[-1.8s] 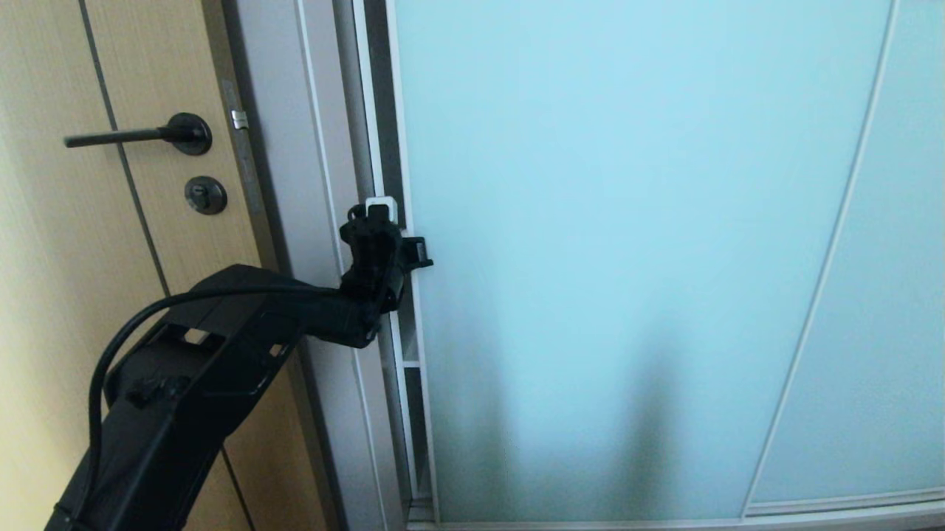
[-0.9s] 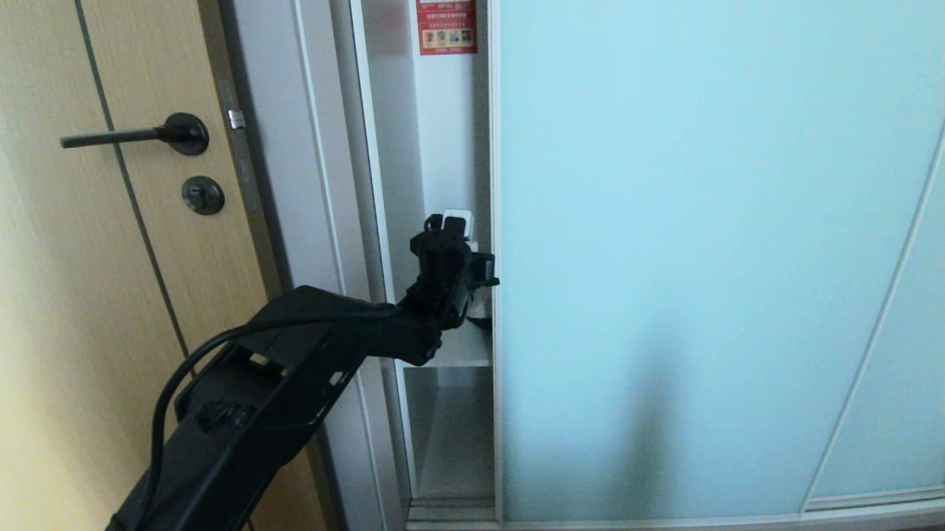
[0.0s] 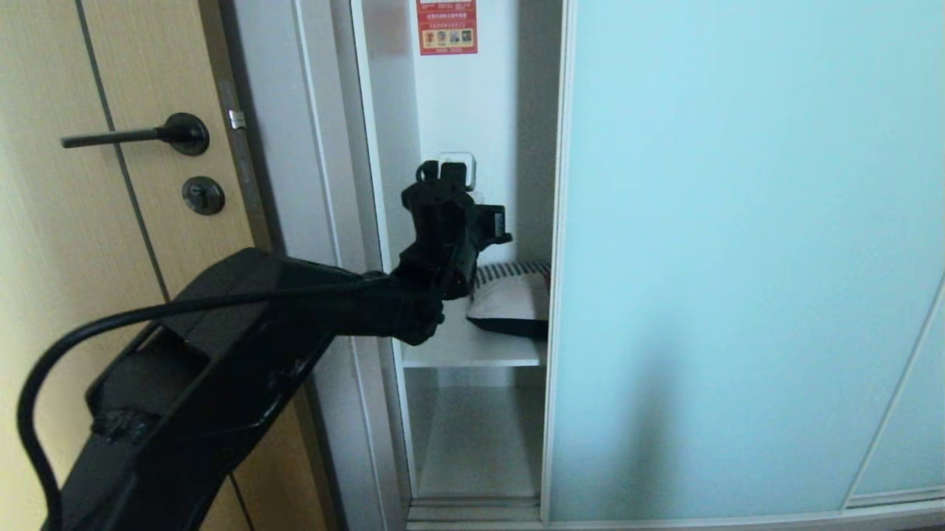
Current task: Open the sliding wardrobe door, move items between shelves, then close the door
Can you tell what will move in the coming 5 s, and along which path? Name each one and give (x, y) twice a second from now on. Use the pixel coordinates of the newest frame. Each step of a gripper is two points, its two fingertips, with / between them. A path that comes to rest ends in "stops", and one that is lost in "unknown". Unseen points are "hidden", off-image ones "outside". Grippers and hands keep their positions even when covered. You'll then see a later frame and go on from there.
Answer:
light blue sliding wardrobe door: (740, 258) (755, 261) (766, 264) (771, 265) stops
robot's left gripper: (469, 194)/(470, 194) (398, 144)/(399, 144) (276, 149)/(278, 150) (125, 284)/(127, 284) (13, 444)/(15, 444) outside outside outside outside stops

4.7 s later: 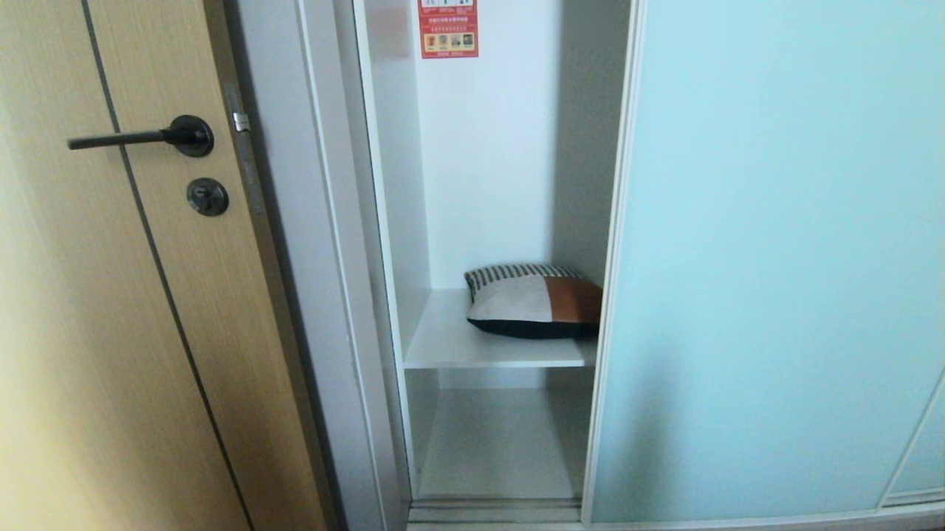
robot's right gripper: outside outside outside outside outside outside outside (727, 198)/(728, 198) (606, 221)/(607, 221) (592, 235)/(593, 235) (621, 237)/(622, 238)

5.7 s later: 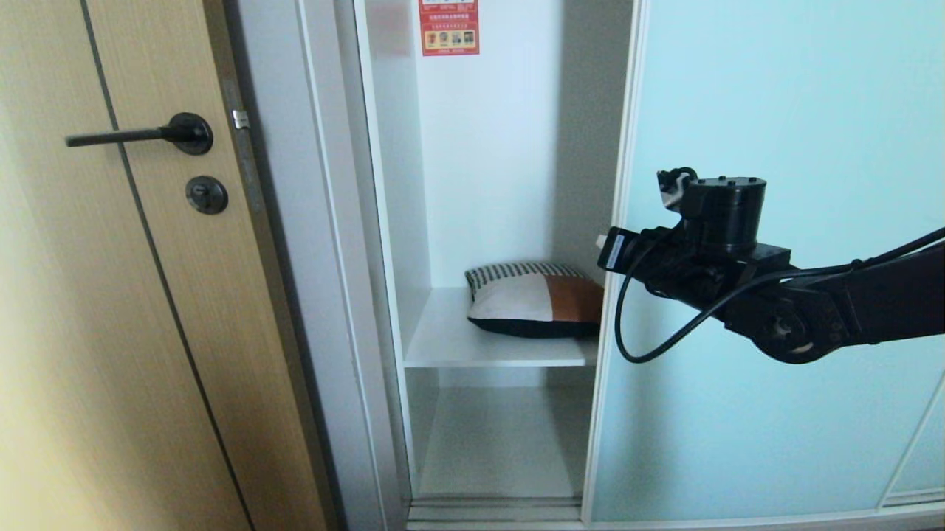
robot's right gripper: (612, 234)/(613, 235) (608, 228)/(609, 228) (604, 221)/(605, 221) (617, 218)/(617, 218) (634, 213)/(635, 214) (654, 217)/(655, 218) (628, 235)/(629, 235) (601, 231)/(602, 231) (597, 226)/(598, 226) (605, 236)/(606, 236) (621, 235)/(622, 235)

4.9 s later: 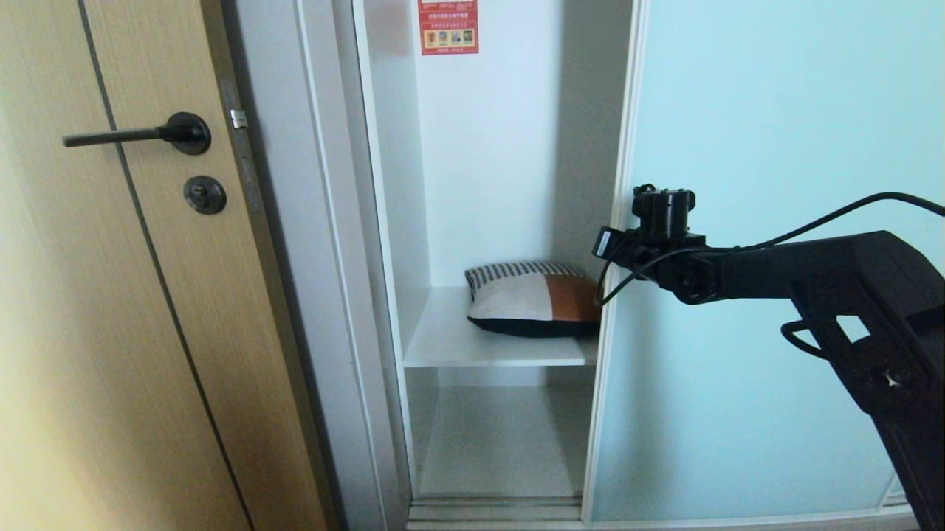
light blue sliding wardrobe door: (775, 267) (786, 270) (808, 277) (823, 284) (838, 291) (852, 298) (858, 302) (863, 306) stops
robot's right gripper: (617, 235)/(618, 235) (637, 231)/(637, 232) (654, 225)/(655, 226) (664, 224)/(665, 225) (669, 204)/(670, 205) (733, 146)/(734, 147) (910, 169)/(911, 169) outside outside outside outside

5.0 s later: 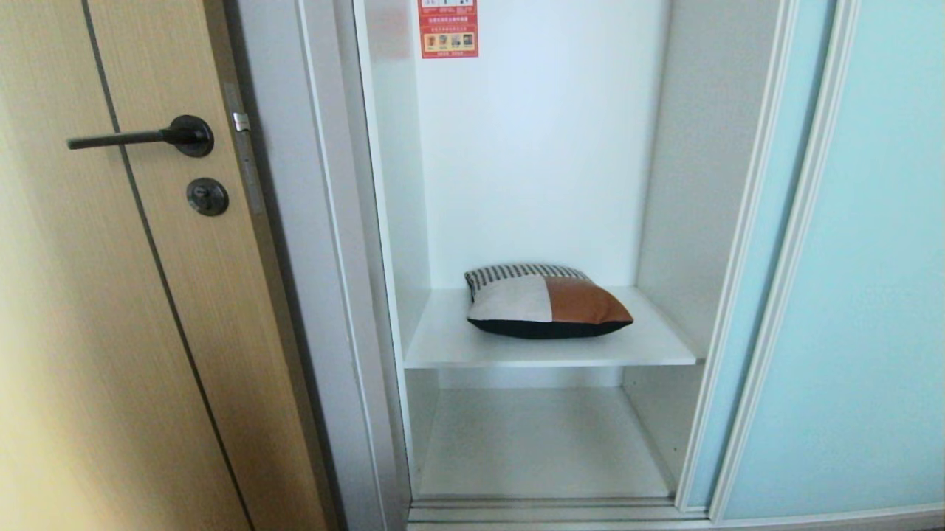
light blue sliding wardrobe door: (865, 307) (865, 307) (865, 307) (865, 307) (862, 306) (849, 301) (839, 296) (839, 296) (842, 298) (846, 301) (849, 302)

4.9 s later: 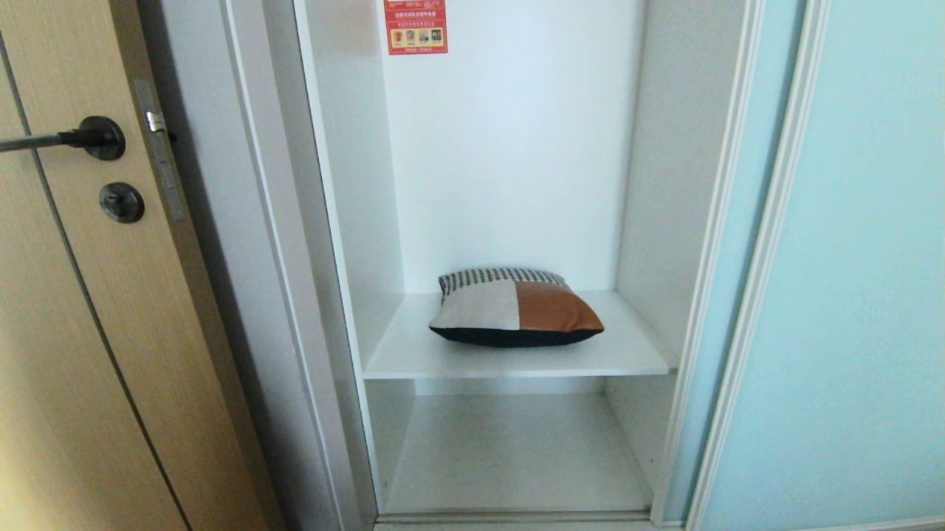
robot's right gripper: outside outside outside outside outside outside (849, 192)/(850, 192) (671, 230)/(672, 231) (609, 264)/(610, 264) (590, 278)/(603, 285) (579, 292)/(608, 310)

